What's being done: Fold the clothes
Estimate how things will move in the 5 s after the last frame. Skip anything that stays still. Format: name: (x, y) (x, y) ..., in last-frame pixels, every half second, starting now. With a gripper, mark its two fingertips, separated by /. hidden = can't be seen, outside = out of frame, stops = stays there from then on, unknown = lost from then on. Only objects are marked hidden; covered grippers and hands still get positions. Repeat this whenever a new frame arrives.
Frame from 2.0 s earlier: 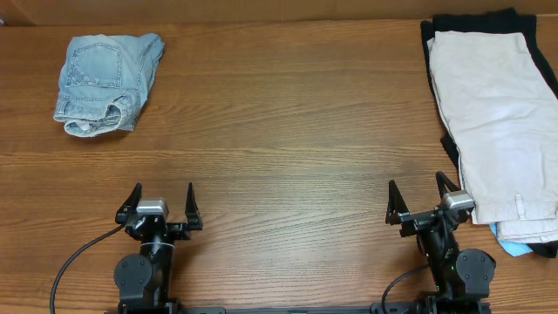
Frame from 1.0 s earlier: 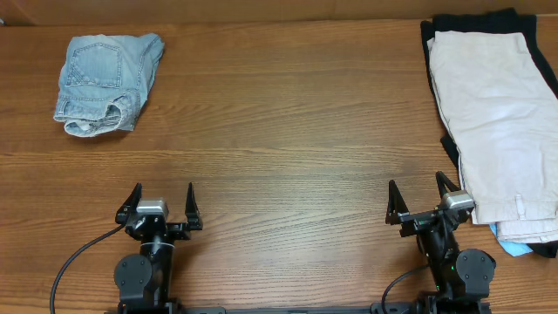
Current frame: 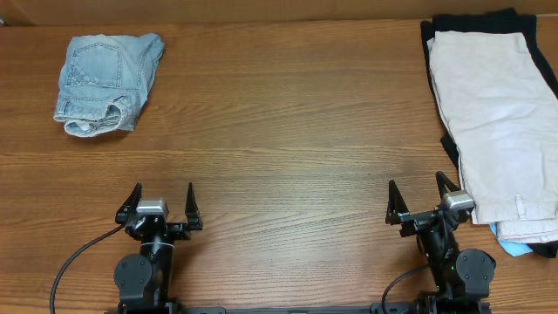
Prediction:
robot's left gripper: (142, 185)/(190, 185) (142, 185)/(190, 185) (142, 185)/(190, 185) (131, 177)/(183, 176) (130, 123)/(183, 126) (149, 111)/(195, 109) (161, 119)/(201, 116) (160, 111)/(199, 106) (164, 118)/(197, 110) (164, 119)/(197, 111) (170, 116)/(191, 111)
robot's right gripper: (391, 182)/(436, 173) (391, 182)/(436, 173) (391, 182)/(436, 173) (402, 175)/(452, 164) (417, 146)/(470, 139) (393, 114)/(435, 119) (454, 132)/(489, 155) (456, 149)/(488, 169) (449, 167)/(473, 184) (455, 173)/(476, 188) (467, 184)/(468, 185)

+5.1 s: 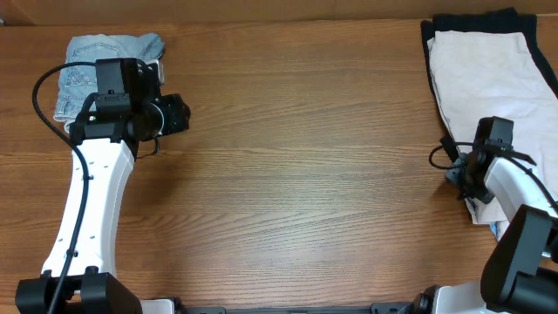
beige shorts: (500, 131) (500, 131) (500, 131) (500, 131) (500, 131) (499, 128) (447, 115) (337, 138) (261, 169) stops
robot's left gripper: (172, 113)/(187, 110) (173, 108)/(185, 106) (170, 108)/(184, 106) (168, 105)/(184, 103) (163, 105)/(182, 103) (158, 95)/(175, 93) (148, 86)/(164, 84) (103, 91)/(130, 83) (107, 92)/(141, 85) (141, 99)/(179, 96) (148, 100)/(185, 97)
robot's right gripper: (467, 184)/(467, 184) (489, 155)/(491, 156) (552, 187)/outside (556, 200)/outside (556, 207)/(556, 210) (553, 163)/(553, 163) (386, 114)/(386, 114) (236, 198)/(249, 190) (309, 117)/(337, 117) (353, 141)/(378, 148) (349, 175)/(363, 179)

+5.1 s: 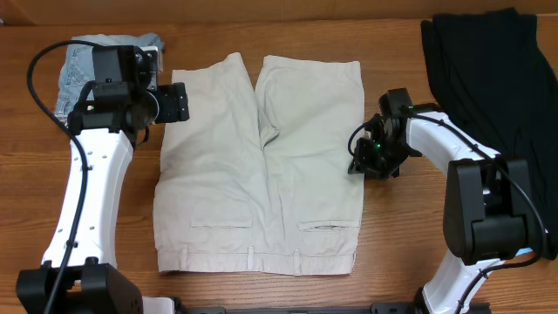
beige shorts: (261, 169) (288, 160) (323, 149) (323, 149) (322, 150) (300, 157) (270, 166) (269, 166) (273, 160) (289, 137) (305, 128)
robot's left gripper: (150, 100)/(186, 98) (159, 98)/(194, 97) (191, 91)/(225, 95) (206, 92)/(229, 97) (216, 109)/(229, 111) (171, 169)/(173, 169) (124, 164)/(154, 162) (182, 63)/(222, 70) (184, 58)/(223, 67) (191, 49)/(229, 57) (214, 33)/(249, 38)
robot's right gripper: (351, 171)/(360, 174) (398, 139)/(398, 139) (399, 101)/(427, 113) (382, 110)/(409, 120) (385, 110)/(411, 119) (385, 114)/(411, 123) (383, 113)/(413, 125) (385, 156)/(410, 169) (390, 187)/(395, 190) (414, 87)/(414, 87) (401, 74)/(438, 88)

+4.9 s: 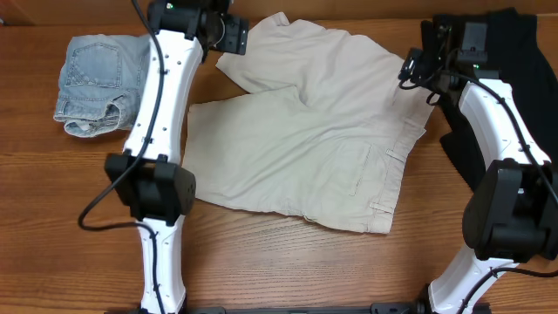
beige shorts: (305, 128) (305, 128) (305, 128) (295, 130) (279, 139) stops
robot's left gripper: (206, 34)/(241, 40) (226, 67)/(256, 71) (225, 69)/(242, 73) (204, 103)/(207, 103) (153, 127)/(188, 123) (103, 53)/(157, 40) (70, 102)/(131, 75) (135, 231)/(161, 188) (167, 240)/(183, 200) (175, 225)/(177, 219) (176, 220)/(176, 219)
robot's right gripper: (405, 66)/(441, 80) (388, 91)/(424, 104) (381, 95)/(417, 107) (380, 97)/(416, 110) (378, 101)/(414, 114) (410, 78)/(457, 94) (418, 127)/(465, 152) (428, 163)/(473, 194) (420, 176)/(466, 203) (415, 171)/(457, 197) (384, 192)/(416, 217)

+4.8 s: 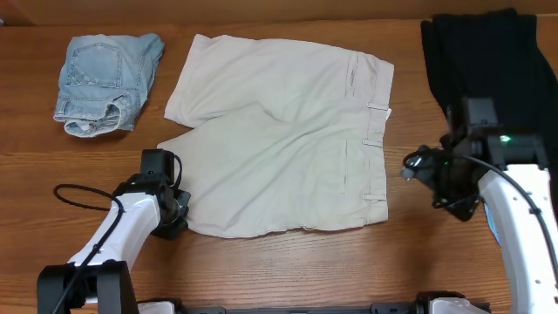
beige shorts: (279, 139) (279, 139) (280, 138) (284, 142) (289, 147) (293, 154) (292, 153) (292, 150) stops
robot's left gripper: (176, 220)/(176, 220) (176, 220)/(176, 219) (176, 221)/(176, 220) (163, 192)/(163, 192) (136, 164)/(136, 164) (155, 133)/(155, 133) (188, 116)/(188, 116) (190, 109)/(213, 95) (160, 120)/(200, 107) (168, 158)/(208, 152) (182, 169)/(208, 164)
robot's right gripper: (406, 178)/(443, 206) (366, 205)/(393, 228) (373, 216)/(378, 221) (393, 196)/(394, 197) (411, 194)/(412, 195) (410, 196)/(411, 196) (412, 159)/(412, 160) (399, 132)/(414, 144) (396, 132)/(434, 155) (389, 144)/(428, 165) (382, 143)/(421, 162)

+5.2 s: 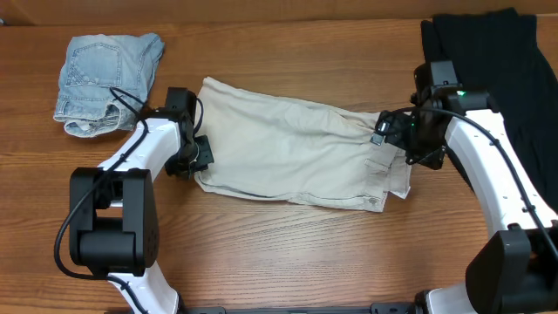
beige shorts: (294, 147) (275, 161) (274, 162) (274, 162) (274, 162) (258, 162) (256, 161) (291, 158) (320, 155) stops
robot's left gripper: (193, 170)/(199, 168) (164, 209)/(190, 196) (146, 165)/(182, 149) (139, 145)/(180, 127) (139, 143)/(180, 125) (139, 142)/(180, 126) (139, 142)/(180, 125) (139, 140)/(180, 123) stops
robot's right gripper: (374, 141)/(413, 158) (378, 126)/(393, 132) (366, 129)/(366, 129) (367, 155)/(375, 159) (378, 156)/(411, 171) (355, 156)/(381, 171) (346, 173)/(346, 174) (409, 154)/(410, 154) (413, 156)/(429, 166) (411, 158)/(444, 179) (436, 162)/(463, 190)

